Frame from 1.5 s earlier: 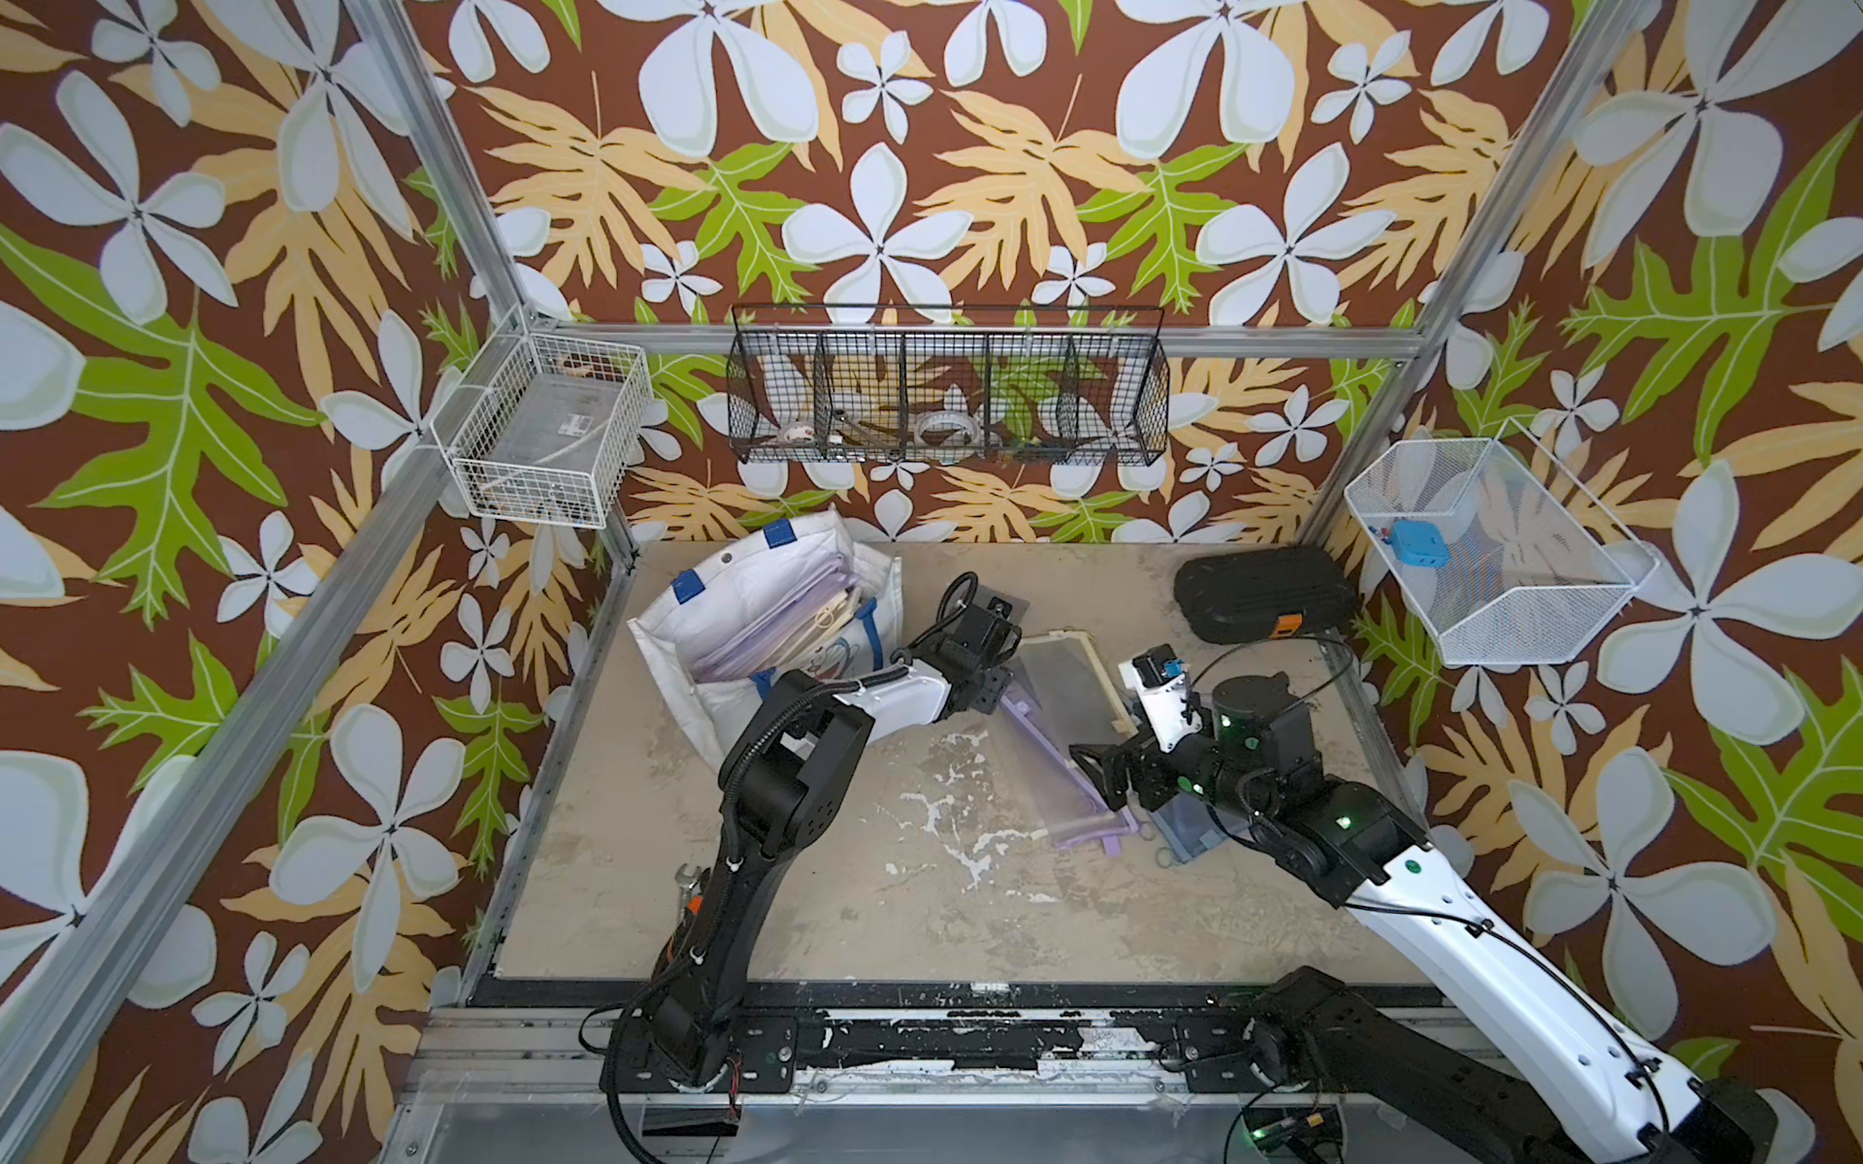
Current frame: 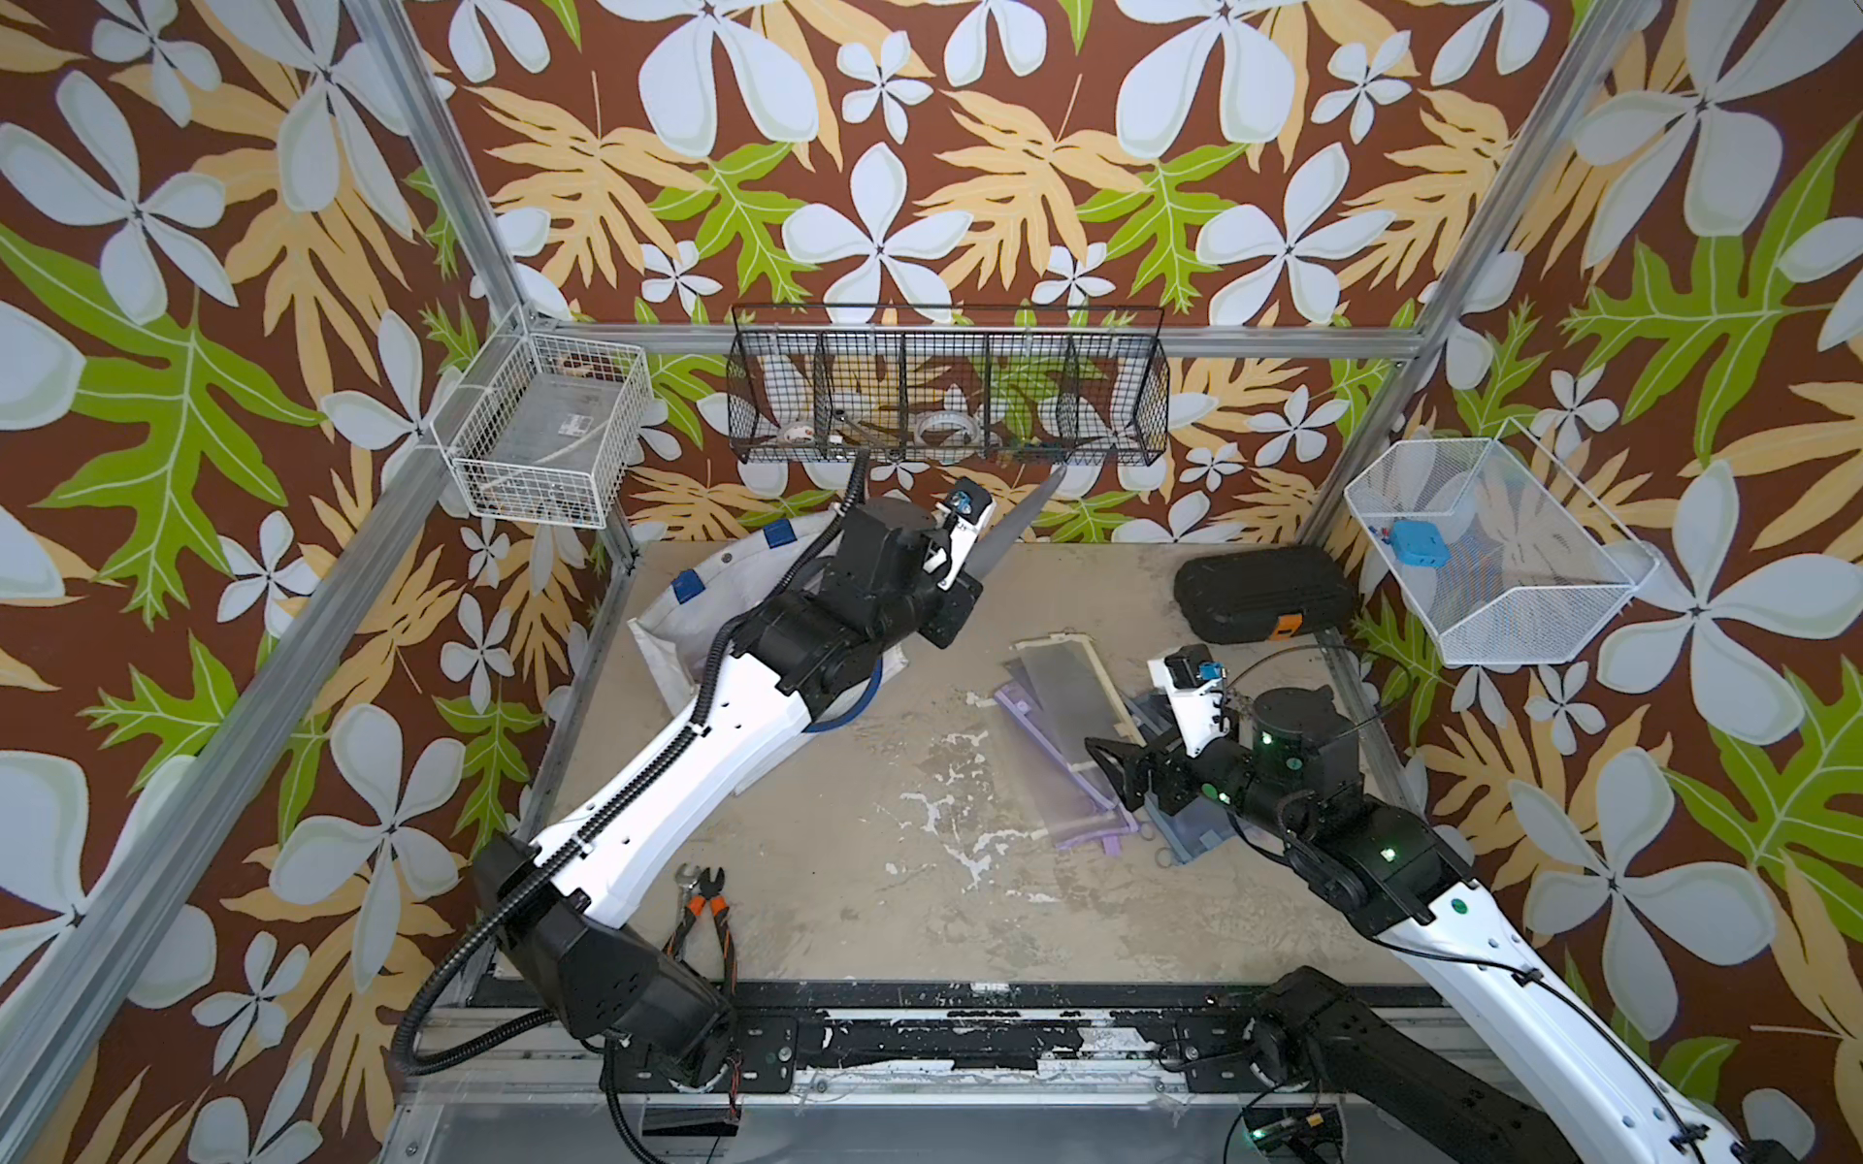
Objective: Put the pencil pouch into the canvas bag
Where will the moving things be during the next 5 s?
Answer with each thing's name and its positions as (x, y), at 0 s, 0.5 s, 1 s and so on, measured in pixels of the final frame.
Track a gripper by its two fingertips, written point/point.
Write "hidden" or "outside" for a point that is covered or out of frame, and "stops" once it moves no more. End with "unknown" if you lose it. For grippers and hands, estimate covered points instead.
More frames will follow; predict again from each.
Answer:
dark gray mesh pouch: (1004, 533) (869, 509) (806, 567) (788, 590) (780, 597) stops
robot's left gripper: (960, 567)/(962, 569) (808, 539)/(811, 540) (781, 602)/(784, 603) (741, 591)/(786, 609) (771, 581)/(812, 595) (763, 616)/(765, 617) (743, 595)/(787, 607) (809, 592)/(872, 615) (909, 730)/(956, 758) stops
robot's right gripper: (1087, 742)/(1150, 702) (1093, 744)/(1155, 703) (1095, 739)/(1156, 698) (1092, 738)/(1153, 696) (1096, 737)/(1158, 695) (1088, 734)/(1150, 694) (1087, 730)/(1148, 689) (1080, 725)/(1146, 687) (1045, 738)/(1101, 709) (1053, 742)/(1092, 721) (1073, 736)/(1076, 735)

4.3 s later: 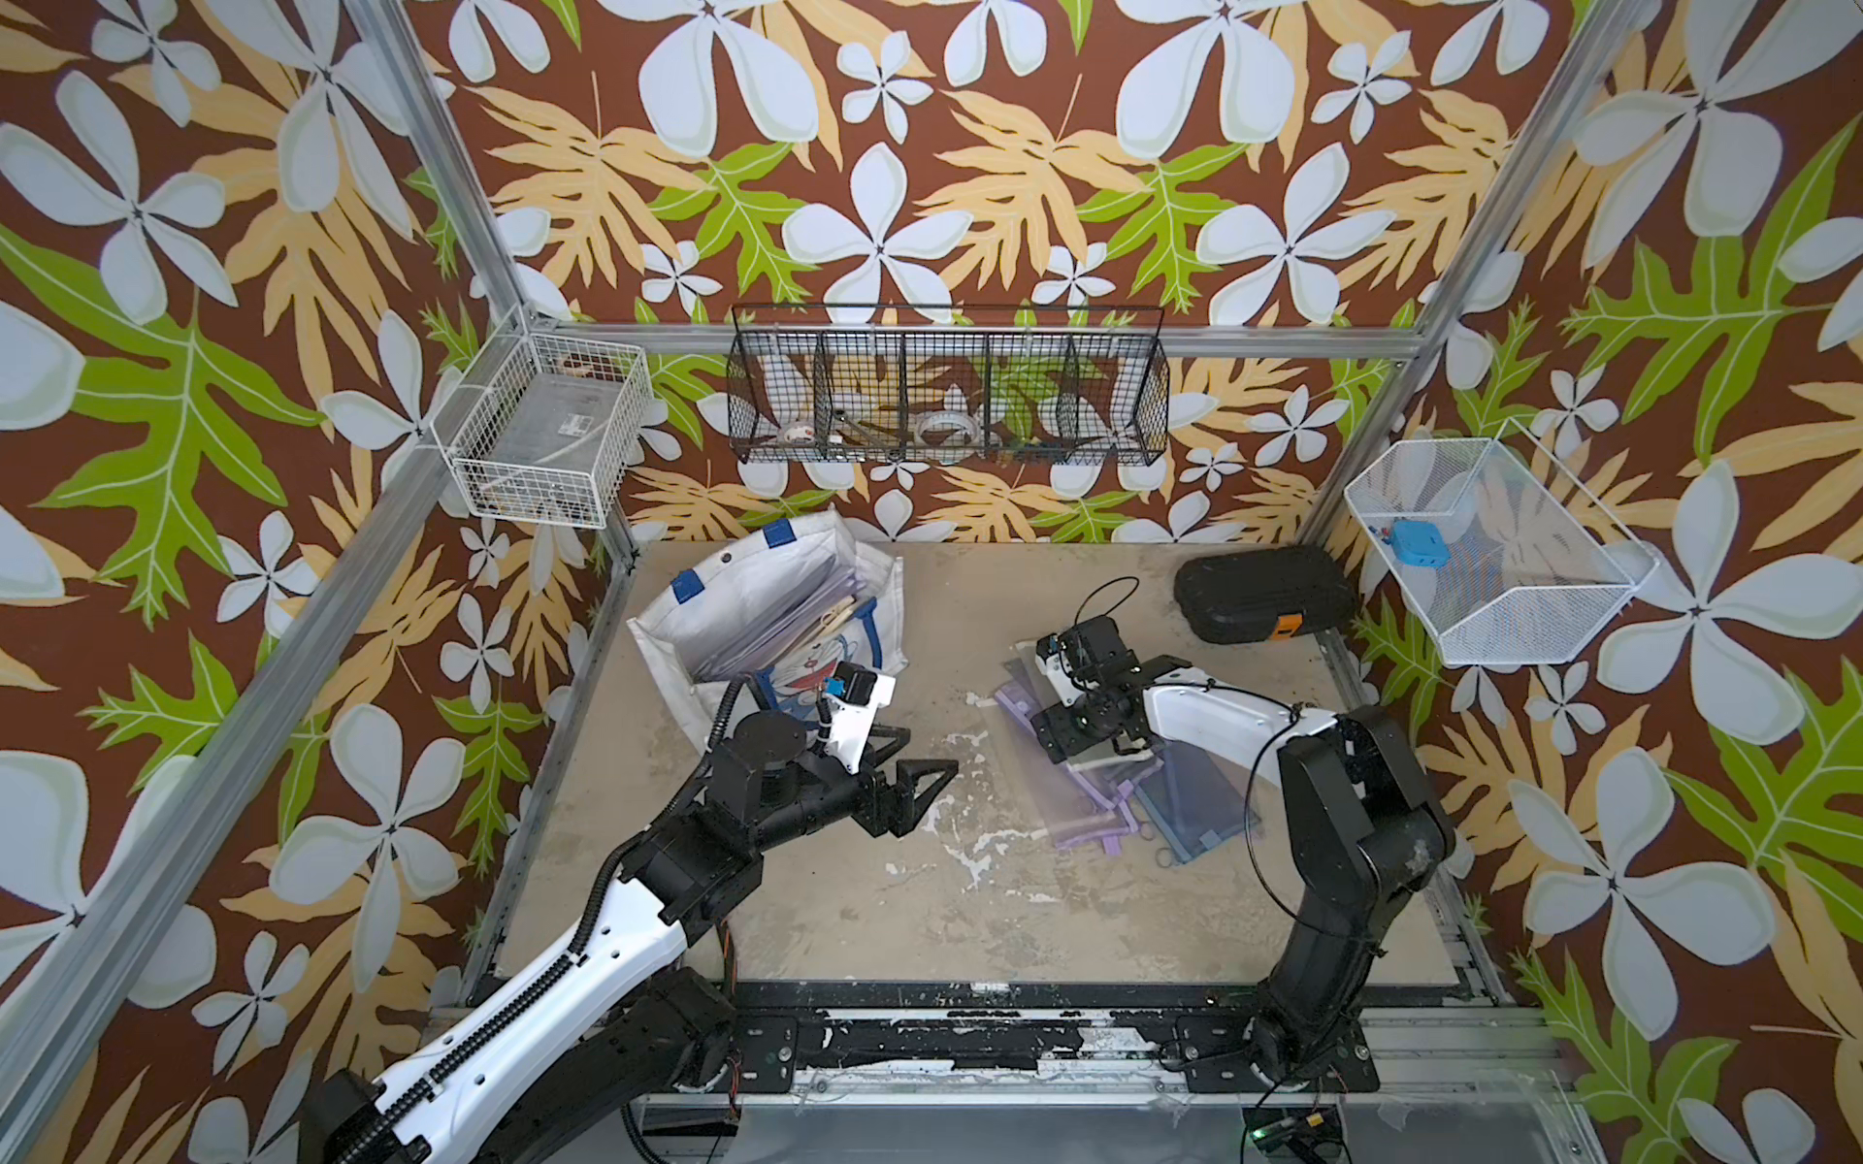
cream-edged mesh pouch: (1080, 701) (1080, 701) (1047, 695) (1032, 712) (1025, 739) (1007, 763) (985, 774) (942, 712) (868, 578) (825, 536) (812, 569)
blue-gray mesh pouch: (1097, 736) (1097, 736) (1078, 729) (1057, 723) stops
robot's left gripper: (911, 735)/(956, 766) (911, 736)/(955, 765) (906, 740)/(951, 767) (903, 714)/(952, 753) (919, 713)/(950, 757) (932, 741)/(937, 764) (945, 745)/(938, 758) (936, 735)/(935, 736) (892, 600)/(895, 602) (796, 560)/(798, 561) (801, 581)/(803, 583)
robot's right gripper: (1042, 741)/(1093, 715) (1071, 742)/(1080, 736) (1068, 730)/(1071, 728) (1056, 737)/(1058, 734) (1058, 755)/(1058, 750) (1049, 778)/(1048, 772) (1007, 792)/(1006, 786) (1002, 781)/(1002, 771) (1022, 742)/(1069, 658) (1052, 728)/(1112, 664) (1066, 718)/(1128, 652)

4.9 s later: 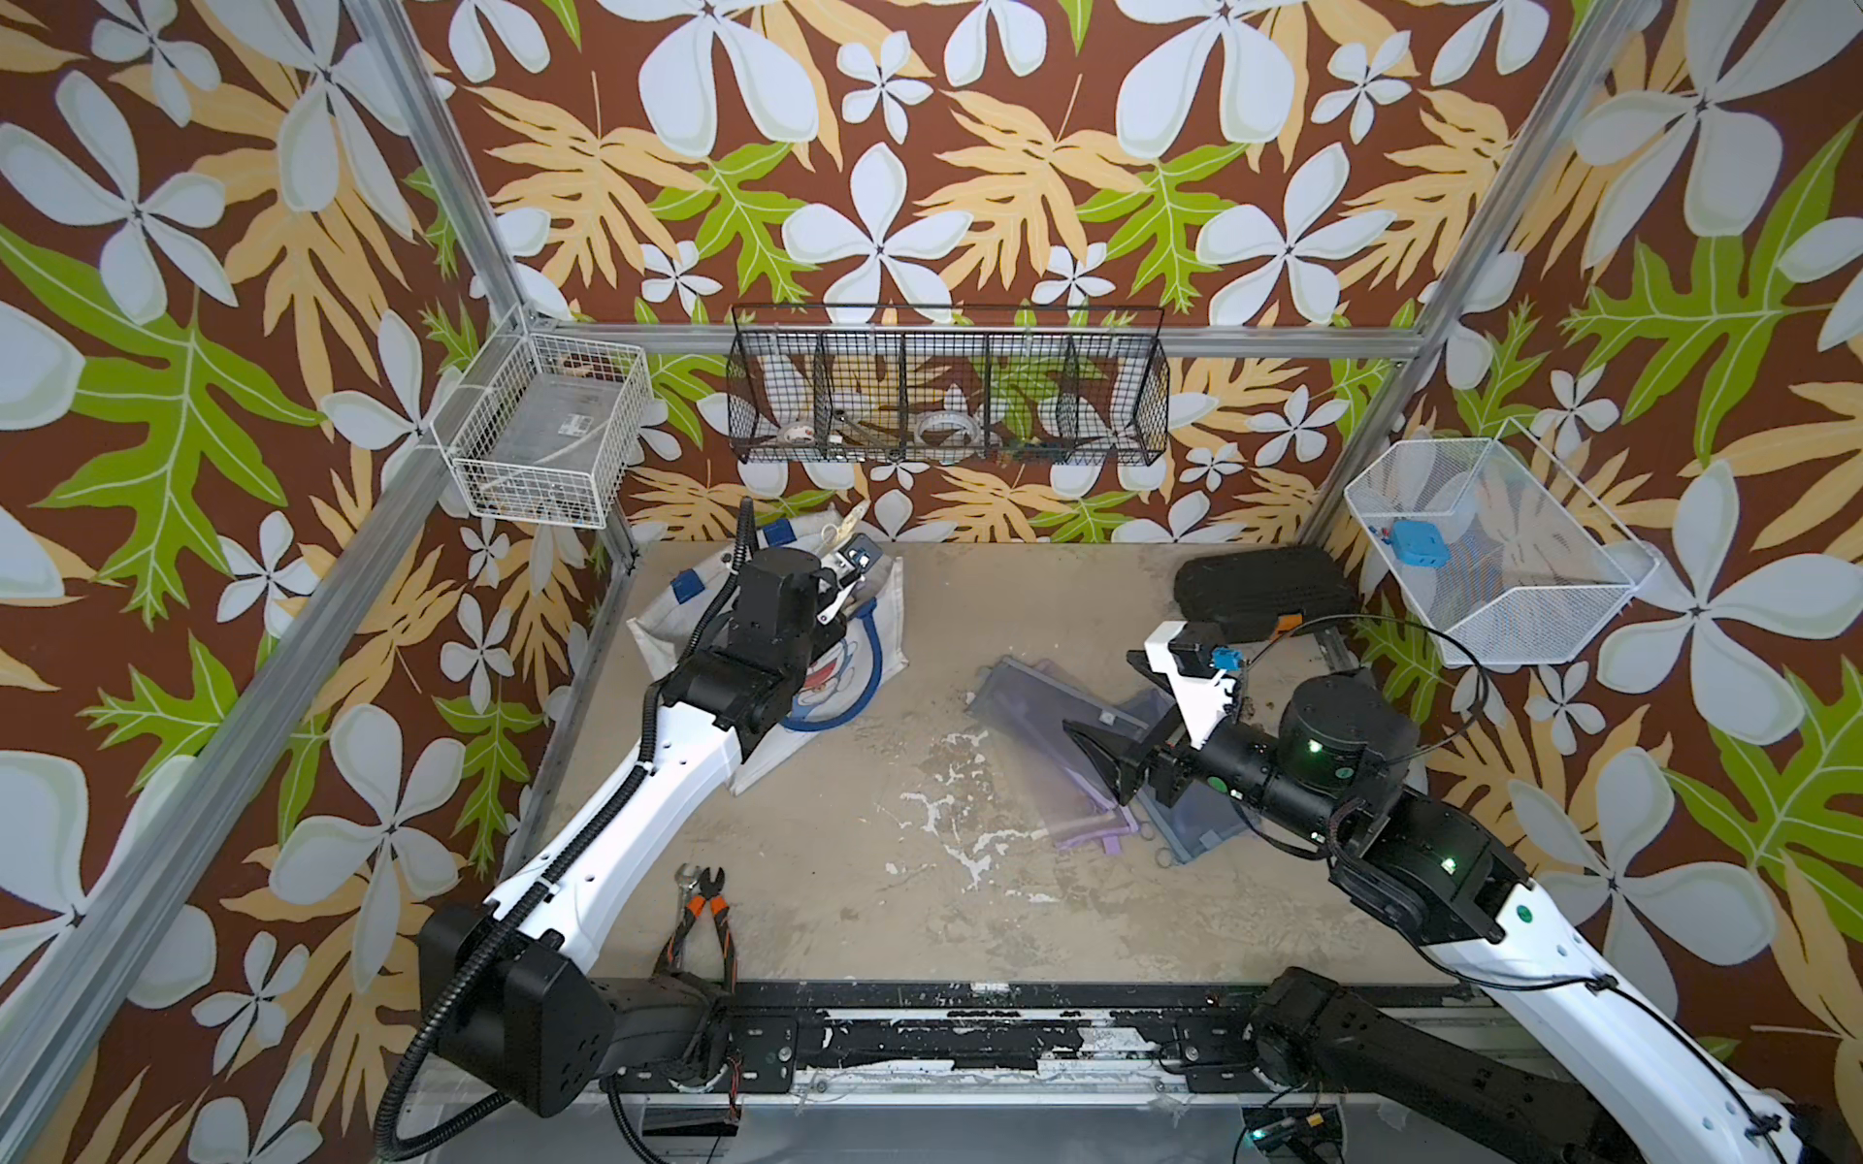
cream-edged mesh pouch: (815, 565) (800, 589) (791, 605) (787, 613) stops
robot's left gripper: (801, 581)/(804, 583) (789, 596)/(791, 598) (792, 608)/(793, 609) (777, 597)/(781, 599) (769, 574)/(808, 594) (822, 589)/(831, 593) (827, 595)/(829, 596) (783, 548)/(830, 565) (835, 696)/(877, 716) (860, 725)/(894, 748) (865, 721)/(898, 740)
robot's right gripper: (1064, 722)/(1126, 657) (1062, 725)/(1122, 659) (1055, 727)/(1111, 661) (1050, 724)/(1104, 658) (1053, 718)/(1107, 652) (1048, 715)/(1103, 654) (1044, 711)/(1099, 653) (1046, 714)/(1107, 666) (1033, 759)/(1085, 720) (1015, 763)/(1061, 721) (990, 725)/(1022, 697)

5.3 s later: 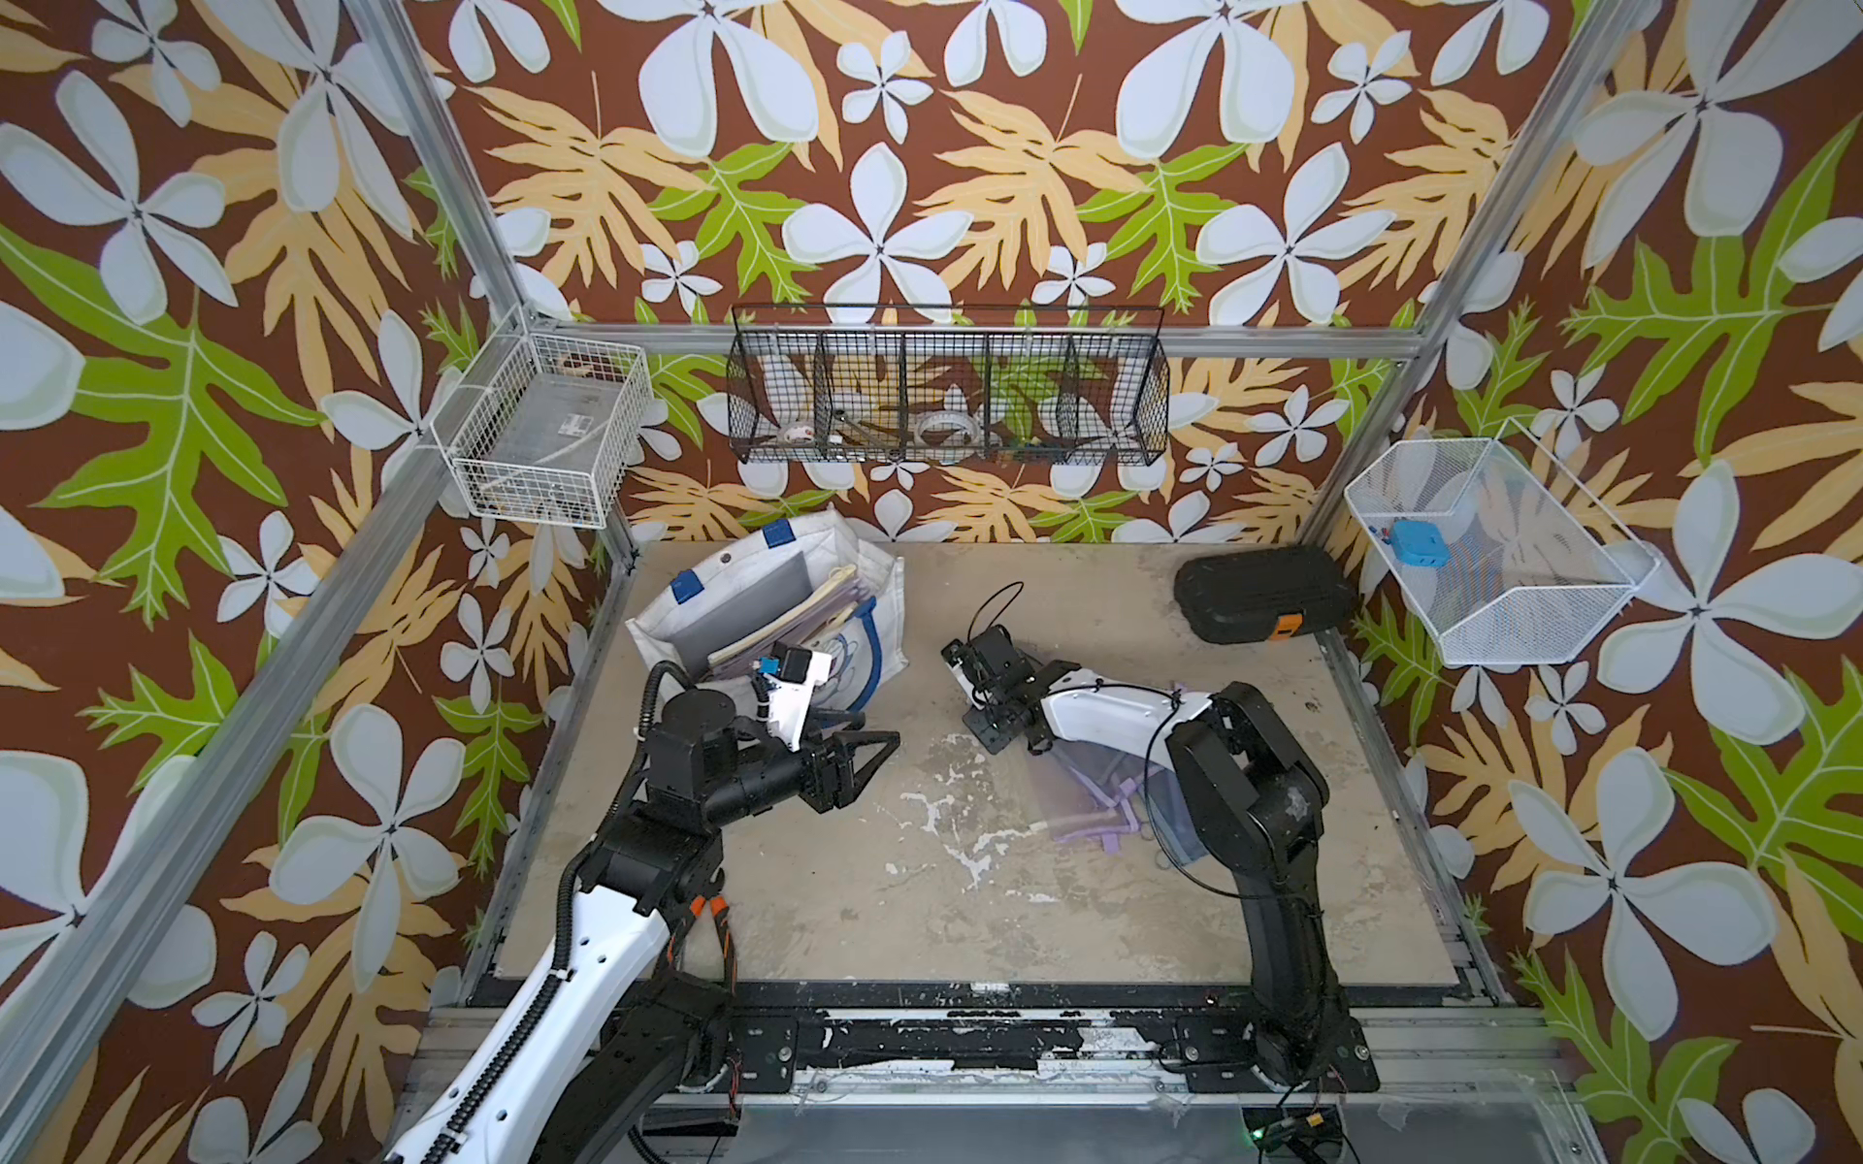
blue-gray mesh pouch: (1051, 722) (1051, 722) (1051, 722) (1049, 725) (1049, 727) (1056, 730) (1052, 730) (1027, 723) (1003, 736) (991, 746) (932, 685)
robot's left gripper: (865, 718)/(898, 738) (864, 724)/(896, 744) (864, 731)/(895, 750) (862, 728)/(894, 747) (862, 727)/(893, 746) (862, 732)/(894, 751) (887, 749)/(907, 777) (889, 757)/(906, 787) (915, 724)/(927, 763) (954, 741)/(955, 751) (922, 679)/(924, 682)
robot's right gripper: (991, 718)/(1002, 708) (995, 695)/(998, 693) (972, 721)/(1005, 690) (974, 708)/(999, 683) (987, 697)/(993, 690) (987, 681)/(989, 679) (983, 695)/(985, 691) (992, 673)/(994, 668) (987, 683)/(988, 677) (988, 689)/(988, 683) (981, 704)/(1017, 620)

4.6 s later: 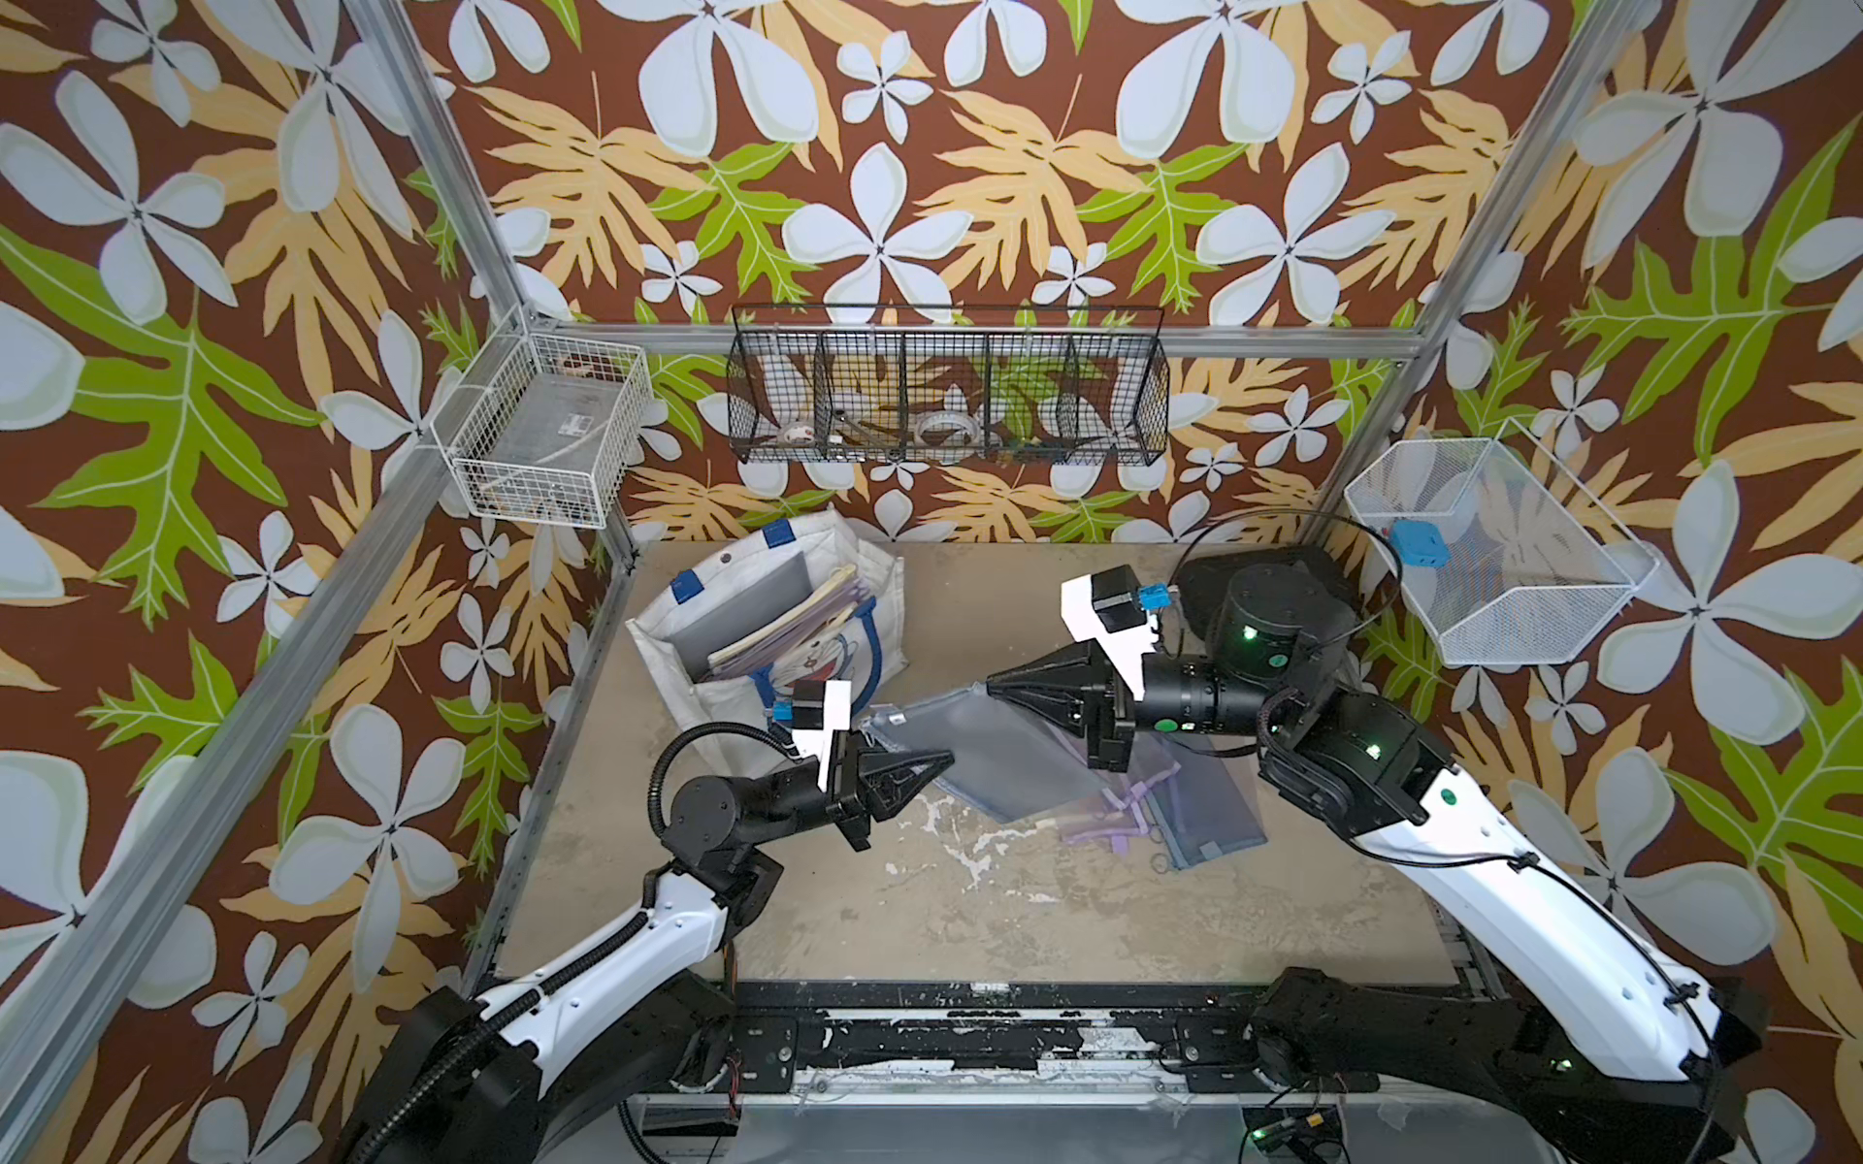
blue-gray mesh pouch: (990, 748) (918, 669) (847, 590) (795, 578) (773, 598) stops
robot's left gripper: (949, 749)/(950, 753) (901, 660)/(904, 662) (823, 548)/(827, 549) (793, 557)/(796, 560) (798, 588)/(801, 590) (771, 593)/(773, 595) (766, 575)/(796, 592) (768, 577)/(809, 593) (800, 668)/(864, 698) (845, 716)/(891, 743) (860, 713)/(900, 738)
robot's right gripper: (987, 688)/(988, 683) (987, 699)/(1030, 620) (1031, 688)/(1095, 628) (1041, 707)/(1101, 645) (1034, 710)/(1091, 648) (1043, 701)/(1100, 642) (1054, 704)/(1113, 646) (1045, 716)/(1104, 668) (1038, 746)/(1091, 714) (1034, 747)/(1072, 723) (1039, 738)/(1074, 717)

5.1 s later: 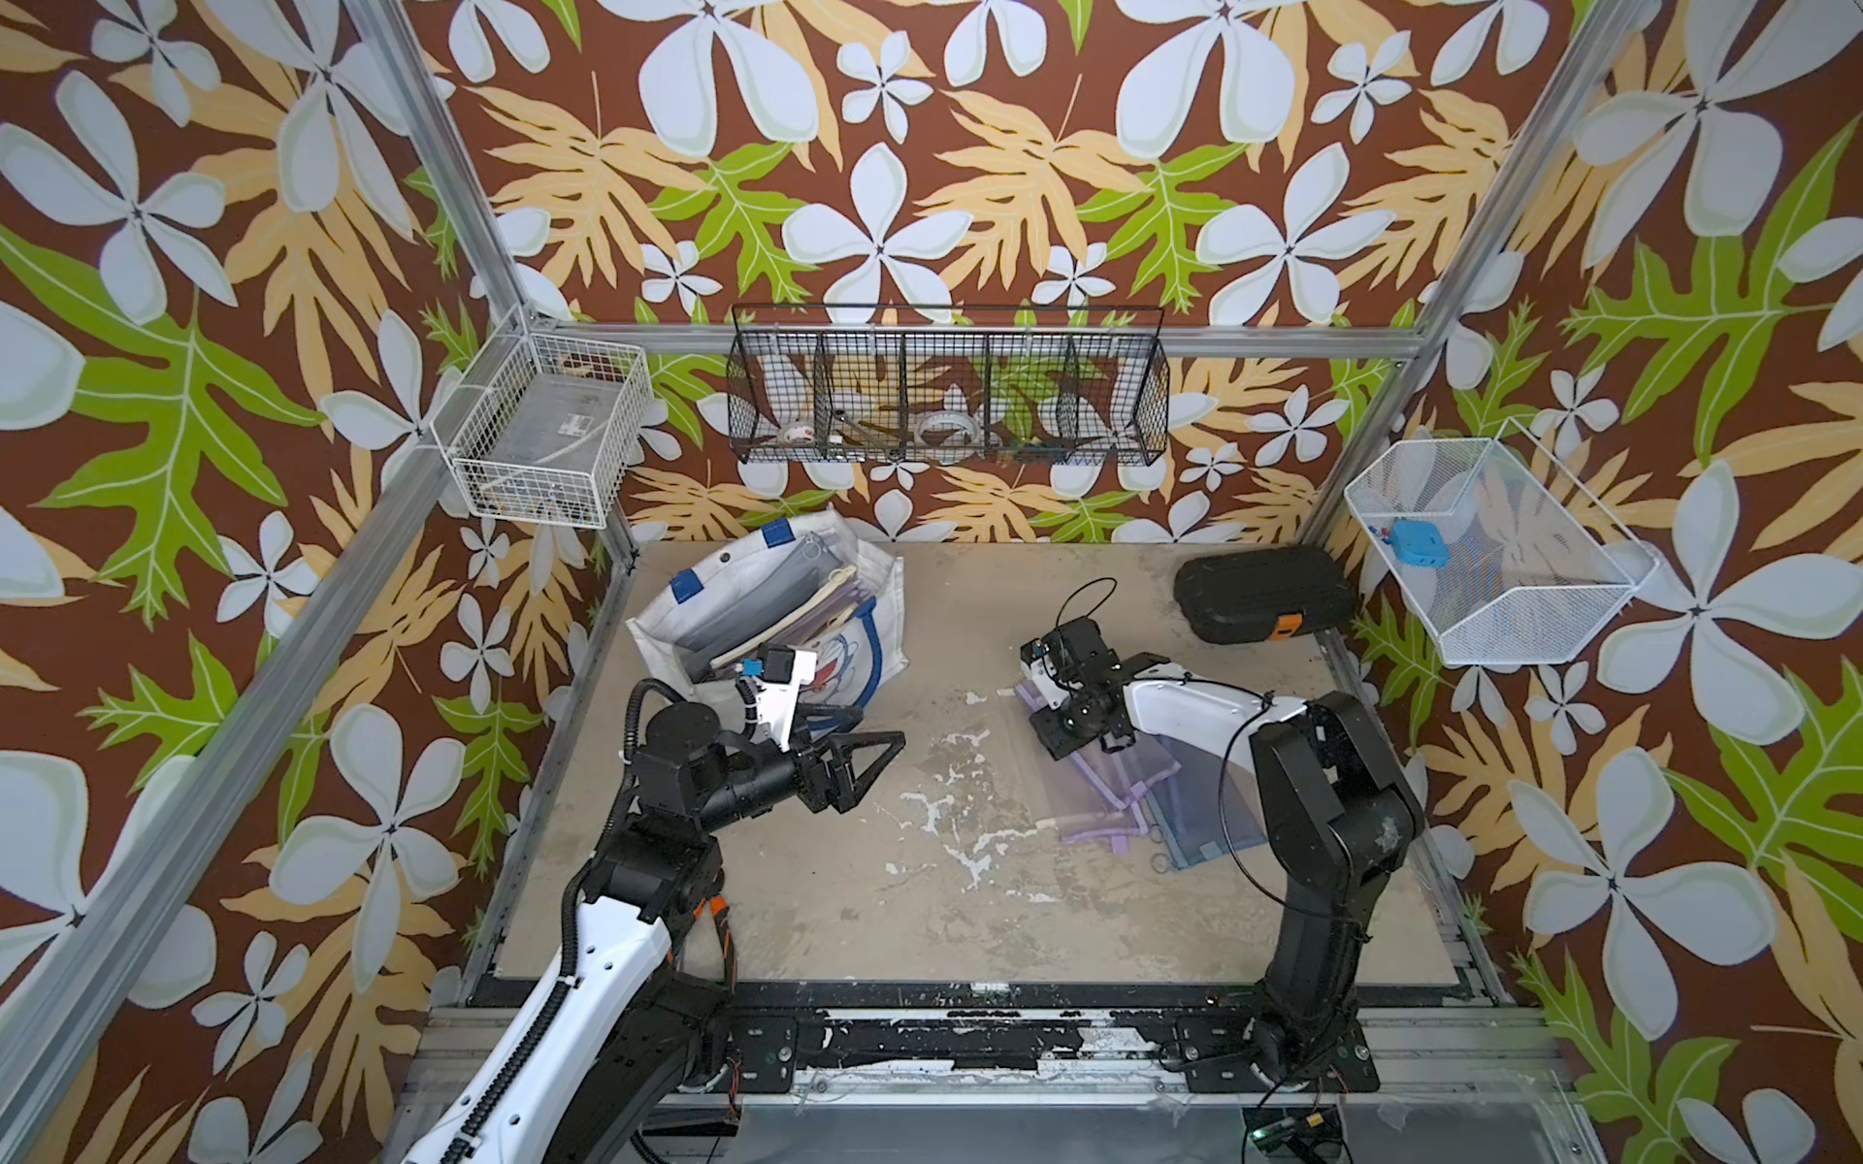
purple mesh pouch: (1097, 730) (1083, 722) (1060, 726) (1036, 730) (995, 711) (964, 735) (954, 747) (943, 730) (918, 676) (852, 605) (799, 566)
robot's left gripper: (863, 712)/(902, 738) (865, 711)/(902, 734) (865, 718)/(901, 740) (865, 710)/(903, 739) (878, 705)/(906, 759) (889, 685)/(911, 758) (926, 674)/(941, 734) (932, 719)/(933, 731) (909, 677)/(911, 681) (831, 576)/(834, 578) (774, 543)/(777, 544)
robot's right gripper: (1042, 740)/(1074, 721) (1042, 730)/(1052, 723) (1041, 724)/(1044, 722) (1011, 718)/(1013, 716) (1006, 694)/(1006, 690) (993, 729)/(992, 724) (992, 745)/(991, 741) (985, 737)/(984, 733) (999, 714)/(1030, 646) (1023, 702)/(1078, 642) (1033, 696)/(1088, 636)

